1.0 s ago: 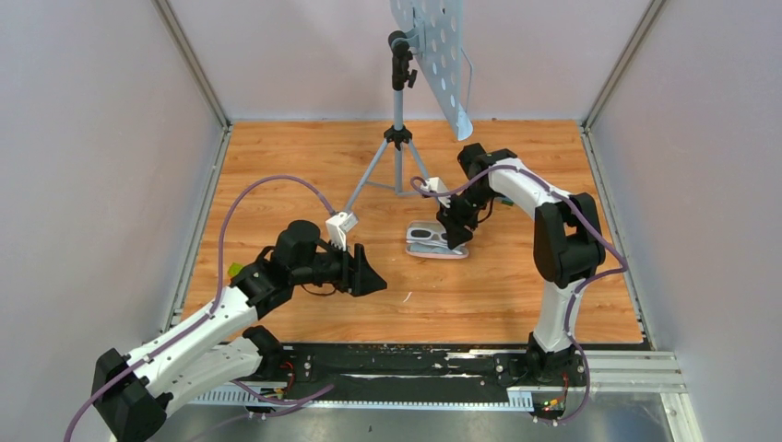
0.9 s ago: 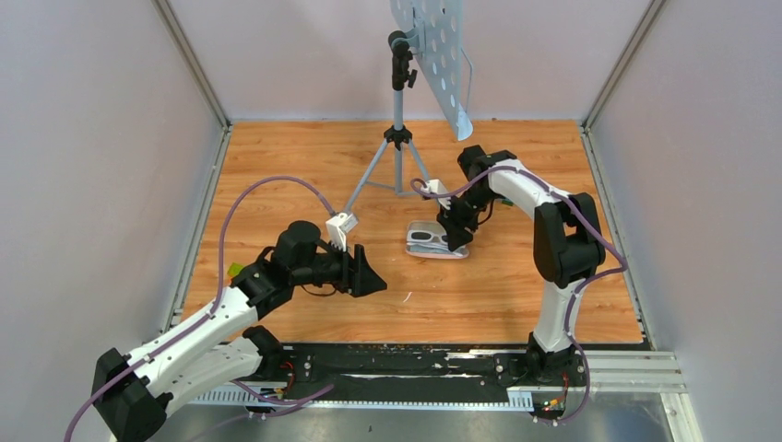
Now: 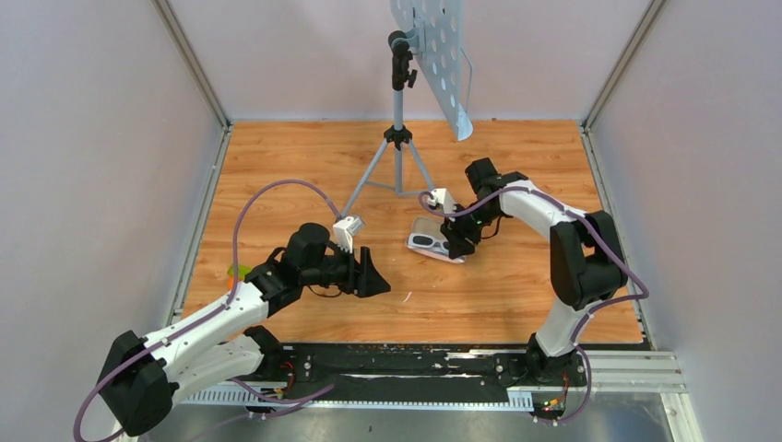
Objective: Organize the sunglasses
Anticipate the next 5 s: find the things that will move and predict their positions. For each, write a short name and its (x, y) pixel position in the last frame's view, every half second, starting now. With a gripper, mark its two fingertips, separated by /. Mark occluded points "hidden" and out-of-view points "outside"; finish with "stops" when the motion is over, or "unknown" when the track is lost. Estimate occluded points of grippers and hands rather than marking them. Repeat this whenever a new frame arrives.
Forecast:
robot's left gripper: (376, 281)/(390, 286) (377, 279)/(390, 285) (377, 280)/(390, 286) (378, 275)/(392, 279) (382, 268)/(396, 270) (380, 271)/(394, 274) (379, 274)/(393, 277) (379, 275)/(393, 277) (376, 275)/(390, 272) (390, 272)/(398, 270) (411, 267)/(411, 267)
robot's right gripper: (450, 256)/(452, 244) (444, 258)/(447, 247) (442, 262)/(447, 252) (440, 256)/(445, 245) (439, 257)/(444, 245) (436, 249)/(442, 238) (438, 250)/(444, 239) (438, 253)/(444, 241) (437, 252)/(444, 239) (448, 223)/(454, 214) (461, 202)/(464, 197)

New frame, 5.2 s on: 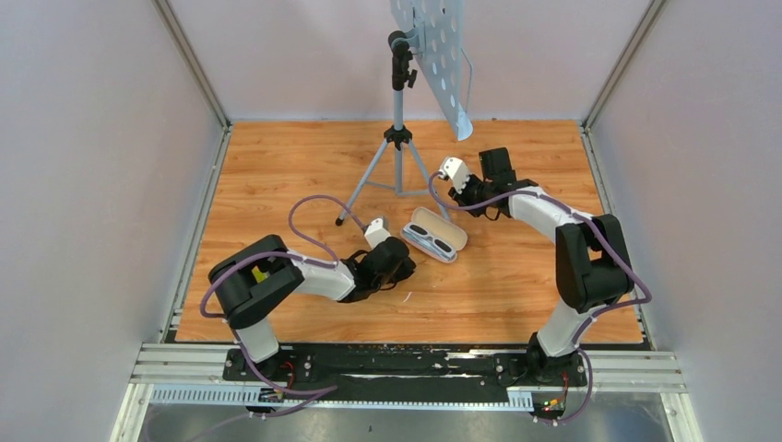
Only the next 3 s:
pink glasses case: (435, 234) (434, 237) (434, 239) (436, 239) (437, 238) (432, 256) (426, 277)
robot's left gripper: (414, 263)/(414, 263) (424, 255)/(424, 255) (423, 255)/(423, 255) (404, 265)/(413, 263) (363, 273)/(376, 271) (351, 276)/(365, 274) (338, 268)/(353, 267)
robot's right gripper: (461, 207)/(463, 202) (453, 230)/(456, 225) (432, 249)/(434, 243) (443, 252)/(455, 226) (436, 255)/(450, 233) (437, 259)/(446, 243) (437, 295)/(437, 275)

